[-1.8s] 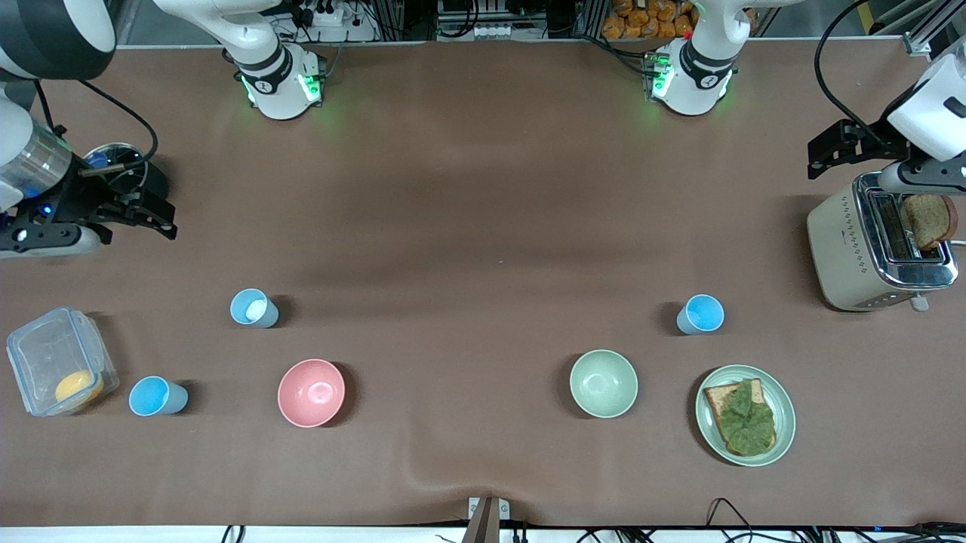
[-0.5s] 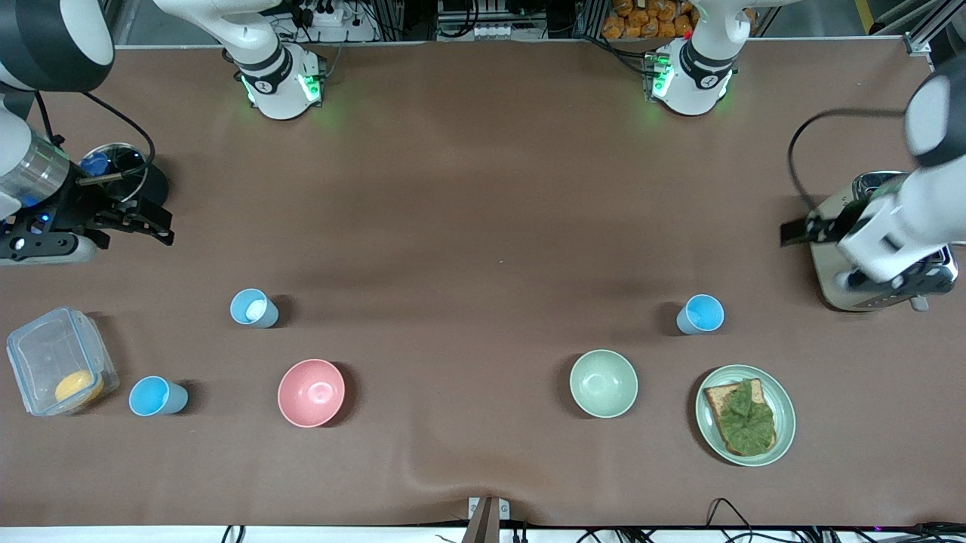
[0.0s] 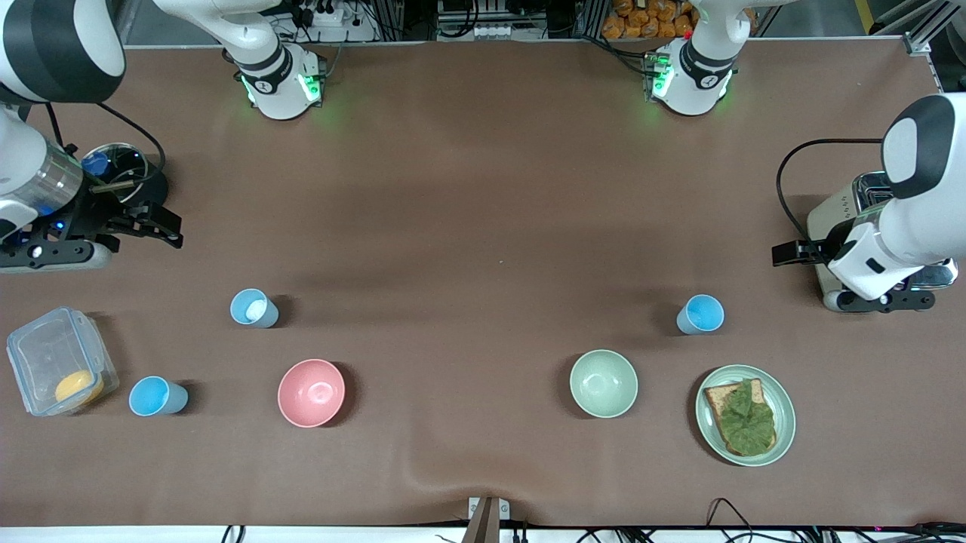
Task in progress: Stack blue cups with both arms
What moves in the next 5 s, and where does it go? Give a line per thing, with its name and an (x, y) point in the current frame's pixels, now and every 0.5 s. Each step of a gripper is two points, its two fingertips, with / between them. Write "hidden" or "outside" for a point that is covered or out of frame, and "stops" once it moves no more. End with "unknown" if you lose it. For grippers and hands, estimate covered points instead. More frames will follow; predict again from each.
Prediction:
bright blue cup: (700, 314) (700, 314) (700, 314) (700, 314) (702, 314) (709, 310) (681, 267) (637, 249) (641, 250) (629, 246) (616, 243)
robot's left gripper: (776, 262)/(828, 261) (740, 291)/(786, 290) (724, 309)/(768, 309) (696, 314)/(738, 314) (704, 322)/(719, 321) (732, 313)/(734, 313) (696, 266)/(698, 265) (651, 249)/(653, 249) stops
robot's right gripper: (120, 246)/(178, 242) (152, 249)/(209, 243) (257, 255)/(309, 252) (242, 295)/(288, 294) (246, 308)/(281, 306) (267, 310)/(269, 310) (271, 306)/(273, 306) (380, 272)/(381, 272) (449, 253)/(450, 253) (483, 243)/(484, 243) (484, 245)/(507, 247)

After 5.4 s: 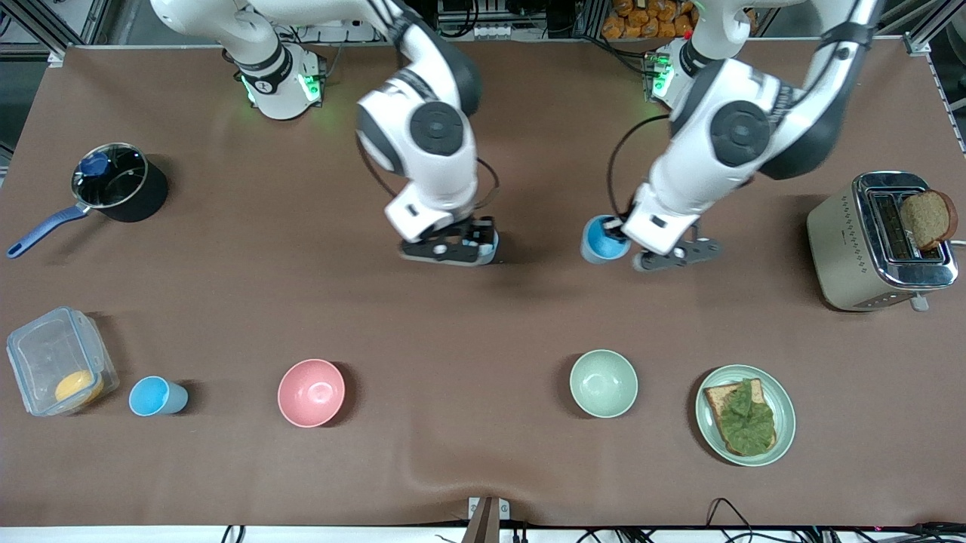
bright blue cup: (605, 240) (543, 241) (480, 241) stops
robot's left gripper: (621, 239)/(622, 239) (527, 235)/(528, 235) (493, 237)/(494, 237) (489, 231)/(490, 231) (490, 227)/(492, 226) (496, 243)/(524, 233) (610, 261)/(659, 244) (733, 227)/(791, 216) (780, 187)/(843, 186) (789, 181)/(853, 182) (788, 179)/(851, 181)
robot's right gripper: (431, 241)/(477, 246) (303, 271)/(356, 274) (167, 281)/(224, 279) (87, 239)/(146, 238) (74, 212)/(134, 211) (59, 208)/(118, 209) (64, 212)/(123, 212) (73, 213)/(132, 212) stops

